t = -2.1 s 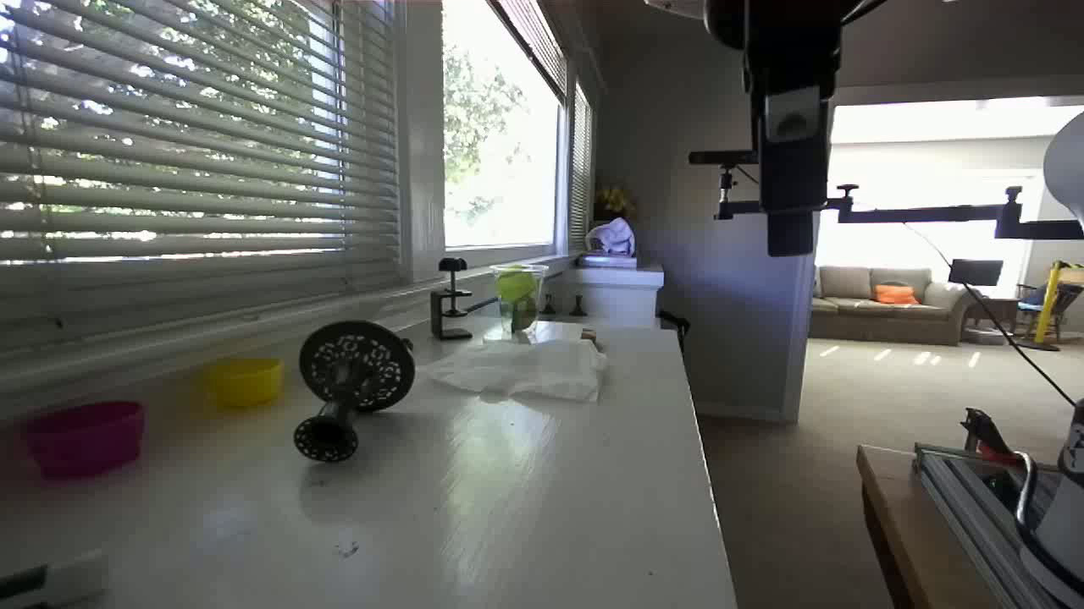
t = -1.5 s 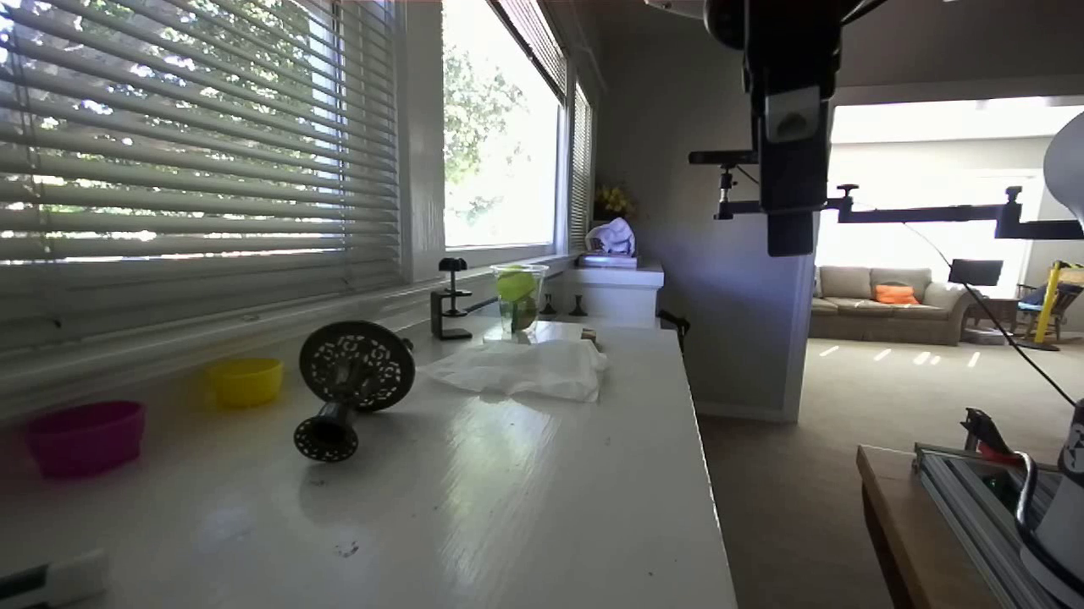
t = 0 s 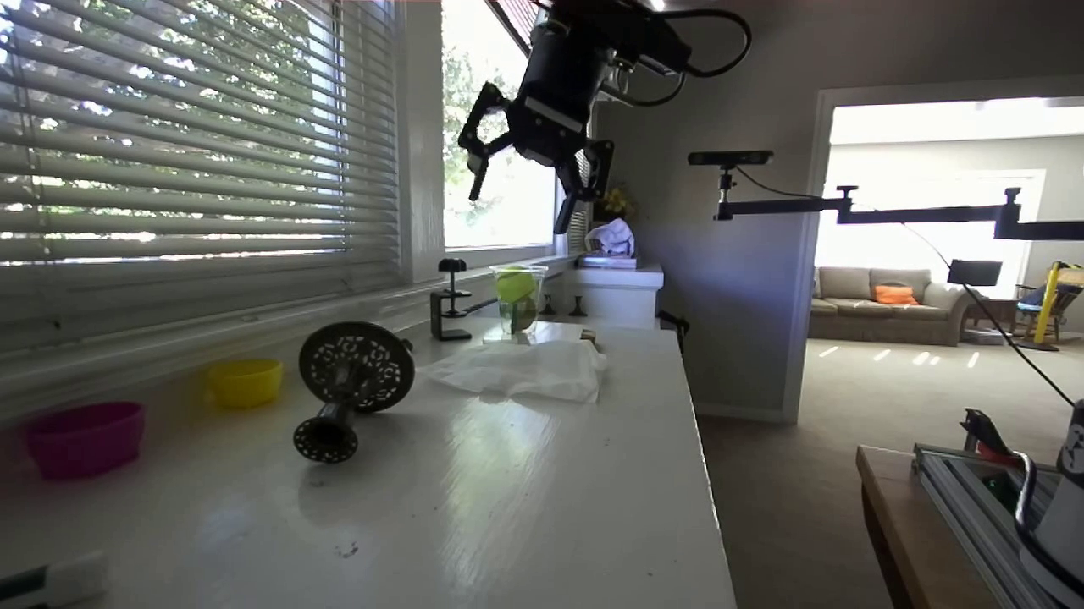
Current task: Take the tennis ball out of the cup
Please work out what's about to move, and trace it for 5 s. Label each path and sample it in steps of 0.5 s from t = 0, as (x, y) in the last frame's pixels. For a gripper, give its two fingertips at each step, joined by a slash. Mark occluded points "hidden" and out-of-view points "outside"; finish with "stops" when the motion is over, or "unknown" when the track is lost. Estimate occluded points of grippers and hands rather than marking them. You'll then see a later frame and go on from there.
gripper: (557, 235)/(478, 205) (554, 249)/(493, 232) (536, 232)/(480, 219) (536, 261)/(481, 254) (541, 262)/(496, 258) (531, 264)/(495, 261) (526, 271)/(491, 268) (525, 270)/(494, 267) (529, 269)/(499, 266) (537, 270)/(508, 268) (535, 277)/(507, 275)

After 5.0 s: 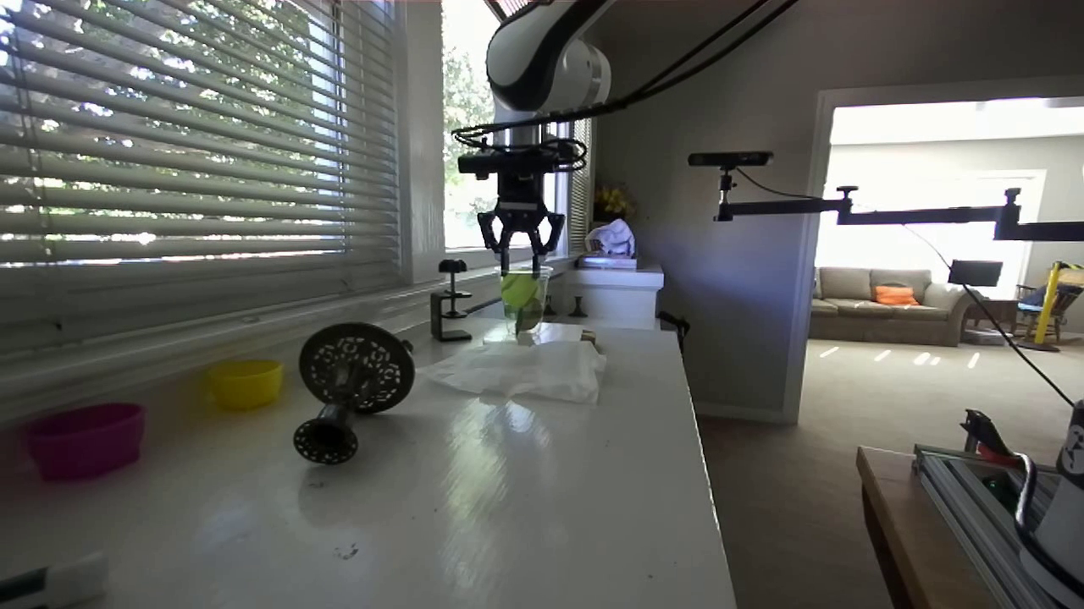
yellow tennis ball: (520, 289) (522, 288) (512, 247) (473, 178) (466, 176) (503, 239) (479, 280) (484, 306) (501, 320) stops
gripper: (535, 277)/(507, 275) (536, 275)/(510, 273) (531, 237)/(506, 233) (488, 163)/(460, 154) (489, 139)/(454, 127) (539, 221)/(505, 217) (479, 268)/(446, 264) (497, 292)/(464, 292) (518, 301)/(484, 304) (520, 307)/(485, 309) (519, 310)/(483, 312)

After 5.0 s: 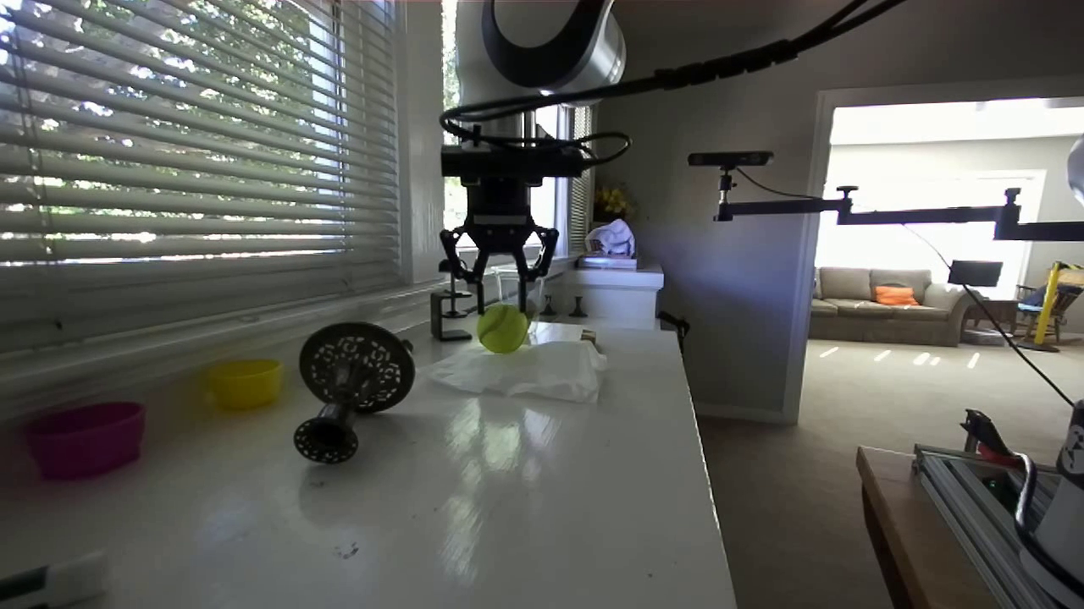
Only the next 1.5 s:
gripper: (519, 310)/(483, 312) (521, 319)/(485, 321) (527, 309)/(472, 312) (546, 235)/(479, 233)

